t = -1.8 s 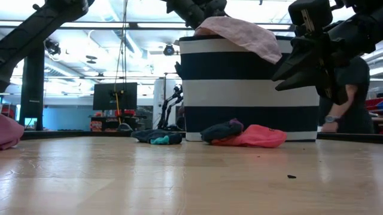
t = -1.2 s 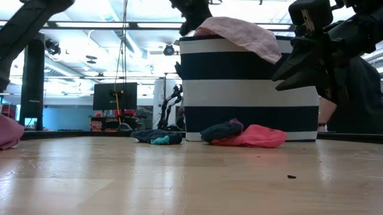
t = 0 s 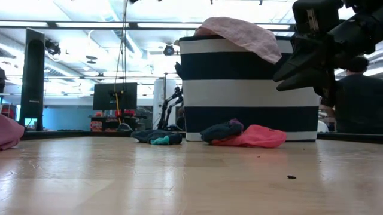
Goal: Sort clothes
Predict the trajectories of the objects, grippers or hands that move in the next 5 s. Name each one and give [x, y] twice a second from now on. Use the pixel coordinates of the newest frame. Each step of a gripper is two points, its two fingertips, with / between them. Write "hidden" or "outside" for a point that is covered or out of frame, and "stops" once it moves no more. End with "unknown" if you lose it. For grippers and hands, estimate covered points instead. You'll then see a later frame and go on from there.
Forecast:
pale pink cloth: [238, 37] [238, 37] [238, 37] [238, 37] [237, 38] [233, 39] [229, 35] [234, 29] [238, 28] [234, 33] hidden
dark sock with teal and purple patches: [221, 131] [221, 131] [221, 131] [221, 131] [221, 131] [222, 132] [220, 131] [216, 97] [221, 31] hidden hidden
left gripper: outside [114, 58]/[118, 51] [124, 60]/[124, 53] [121, 50]/[119, 42] [115, 45]/[113, 38] [109, 47]/[106, 40] [108, 48]/[105, 41] [110, 48]/[107, 40] [111, 39]/[108, 30] [112, 32]/[109, 24] [112, 32]/[109, 23]
right gripper: [277, 90]/[274, 80] [271, 91]/[267, 84] [272, 76]/[271, 72] [258, 88]/[255, 84] [238, 99]/[234, 95] [220, 119]/[217, 113] [218, 133]/[218, 128] [221, 87]/[220, 83] [226, 21]/[224, 19] [239, 32]/[236, 30] [247, 76]/[243, 74]

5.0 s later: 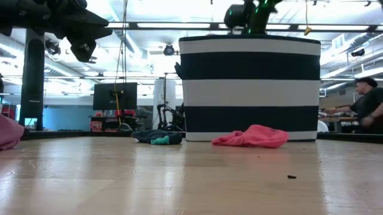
bright pink sock: [251, 137] [251, 137] [251, 137] [251, 137] [251, 137] [251, 137] [251, 137] [239, 138] [244, 121] [251, 13] [258, 25]
left gripper: [112, 32]/[109, 23] [112, 33]/[109, 24] [112, 33]/[109, 24] [112, 33]/[109, 24] [112, 35]/[109, 27] [113, 32]/[109, 24] [113, 34]/[109, 26] [113, 31]/[109, 23] [114, 29]/[110, 21] [116, 15]/[111, 7] [116, 10]/[111, 2]
right gripper: [247, 76]/[243, 74] [245, 107]/[239, 105] [254, 66]/[245, 61] [263, 28]/[258, 21] [260, 5]/[255, 3] [254, 38]/[250, 33] [259, 124]/[253, 119] [239, 144]/[238, 139] [247, 118]/[245, 114] [256, 4]/[253, 2] [257, 21]/[254, 19]

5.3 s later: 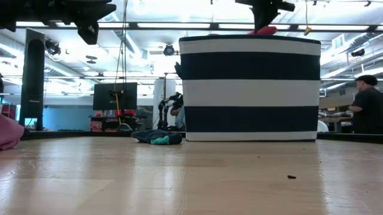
mauve cloth: [5, 132] [5, 132] [5, 132] [5, 132] [5, 132] [5, 132] [5, 132] [5, 132] [7, 133] [34, 113] [95, 69]
left gripper: [116, 7]/[111, 0] [116, 8]/[112, 0] [116, 10]/[112, 2] [115, 12]/[112, 3] [99, 27]/[98, 17] [78, 46]/[81, 35] [39, 77]/[48, 70] [8, 113]/[15, 108] [0, 129]/[3, 126] [32, 86]/[37, 84] [65, 42]/[71, 41]
right gripper: [258, 32]/[256, 30] [261, 33]/[254, 32] [270, 27]/[261, 24] [283, 14]/[274, 8] [285, 29]/[274, 21] [284, 50]/[271, 40] [284, 54]/[271, 44] [283, 54]/[270, 44] [286, 54]/[273, 44] [300, 78]/[289, 69] [319, 112]/[309, 103]

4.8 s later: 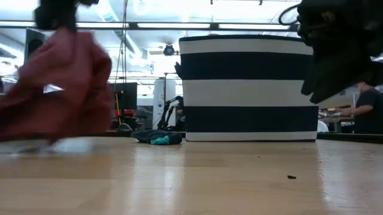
black and white striped basket: [250, 88] [250, 88] [250, 88] [254, 88] [258, 88] [262, 88] stops
mauve cloth: [60, 93] [147, 35] [205, 12] hidden hidden hidden hidden hidden hidden hidden hidden
left gripper: [65, 42]/[71, 41] outside outside outside outside [221, 60]/[231, 55] [204, 35]/[212, 30] [192, 16]/[197, 9] [175, 43]/[180, 37] [158, 82]/[163, 76] [151, 115]/[154, 110]
right gripper: [313, 102]/[303, 93] [329, 127]/[319, 118] [333, 136]/[323, 129] [326, 133]/[317, 126] [319, 131]/[311, 123] [312, 128]/[306, 119] [303, 124]/[298, 115] [291, 117]/[287, 109] [285, 112]/[281, 104] [280, 108]/[277, 100] [276, 106]/[272, 96]

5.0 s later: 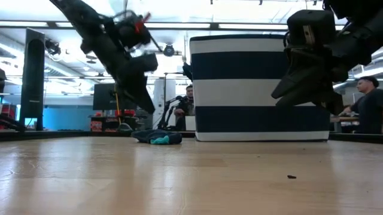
dark sock with teal patch: [157, 137] [158, 138] [165, 109] [176, 60] [187, 12] [227, 3] [264, 19] hidden hidden hidden hidden
left gripper: [151, 115]/[154, 110] [148, 134]/[152, 130] outside outside outside outside [261, 14]/[262, 11] outside outside outside [96, 13]/[99, 3]
right gripper: [276, 106]/[272, 96] [272, 105]/[268, 95] [273, 106]/[269, 97] [277, 110]/[273, 101] [280, 113]/[276, 105] [280, 112]/[277, 105] [279, 111]/[276, 103] [279, 110]/[276, 103] [279, 110]/[275, 102] [278, 108]/[275, 101] [275, 106]/[273, 98]

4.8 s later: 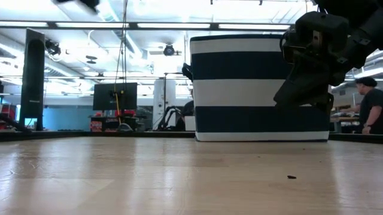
pink sock with white tag: hidden hidden hidden hidden hidden [21, 36] [81, 1] hidden [256, 19] [266, 28] [267, 33]
left gripper: [96, 13]/[99, 3] outside outside outside outside outside outside outside [249, 15]/[251, 12] [260, 21]/[259, 5] [249, 19]/[252, 5]
right gripper: [276, 107]/[274, 99] [275, 106]/[272, 97] [274, 104]/[271, 95] [270, 98]/[267, 88] [267, 93]/[264, 83] [275, 98]/[272, 89] [307, 120]/[299, 106] [311, 128]/[304, 102] [303, 124]/[300, 99] stops

